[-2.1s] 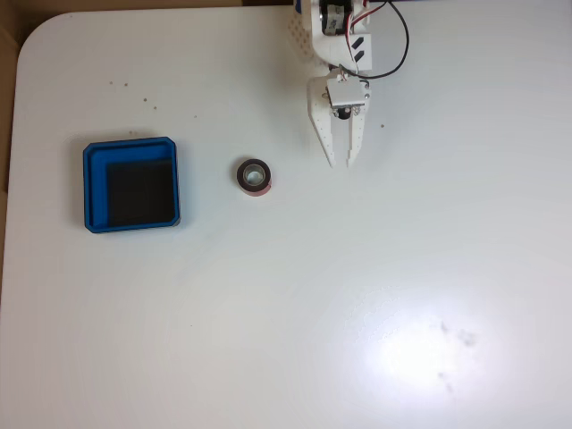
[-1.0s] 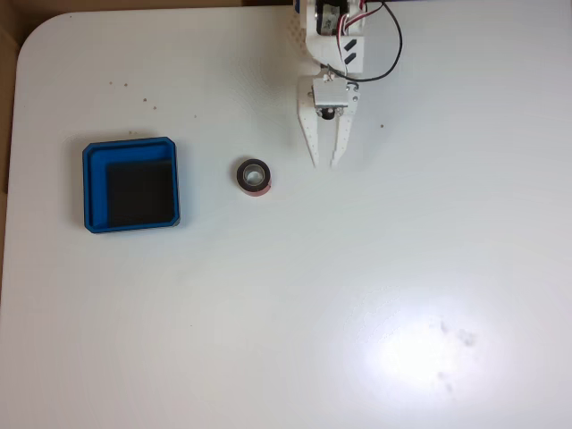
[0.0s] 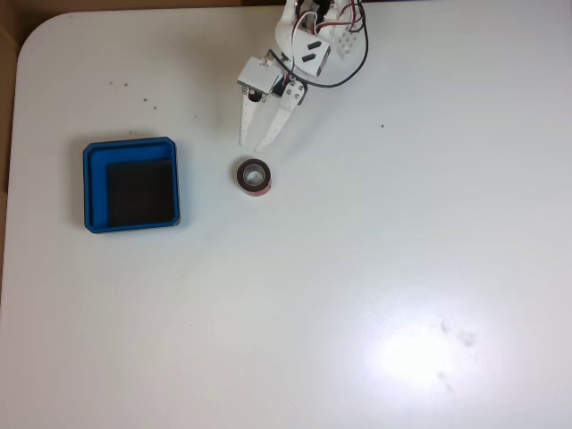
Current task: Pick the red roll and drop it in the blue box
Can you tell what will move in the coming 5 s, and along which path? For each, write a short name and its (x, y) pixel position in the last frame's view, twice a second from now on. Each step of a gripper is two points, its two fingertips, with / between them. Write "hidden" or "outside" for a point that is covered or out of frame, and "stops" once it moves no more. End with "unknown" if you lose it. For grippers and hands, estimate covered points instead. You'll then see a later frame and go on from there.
red tape roll: (254, 178) (254, 178) (254, 178) (254, 178) (254, 178) (254, 178) (254, 178) (257, 176) (260, 171) (261, 169) (258, 166)
white robot gripper: (240, 147)/(255, 153) (252, 144)/(265, 150) (257, 146)/(269, 152) (251, 157)/(263, 162) (244, 168)/(257, 173) (235, 165)/(248, 171) (237, 165)/(252, 172) (240, 163)/(258, 172) (242, 162)/(259, 170) (243, 162)/(260, 170) (242, 160)/(255, 167)

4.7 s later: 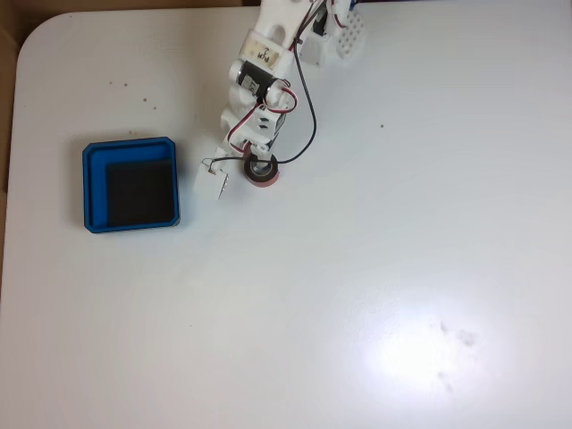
red tape roll: (261, 169) (256, 164) (193, 174) (130, 183) (125, 194) (127, 190) (135, 191) stops
white robot gripper: (243, 162)/(260, 170) (241, 159)/(251, 164) (177, 163)/(188, 169) (113, 166)/(124, 174) (108, 178)/(118, 186) (107, 169)/(121, 182) (149, 165)/(171, 181) (246, 166)/(272, 173) (342, 168)/(374, 164) (352, 166)/(386, 162) (342, 164)/(375, 162)

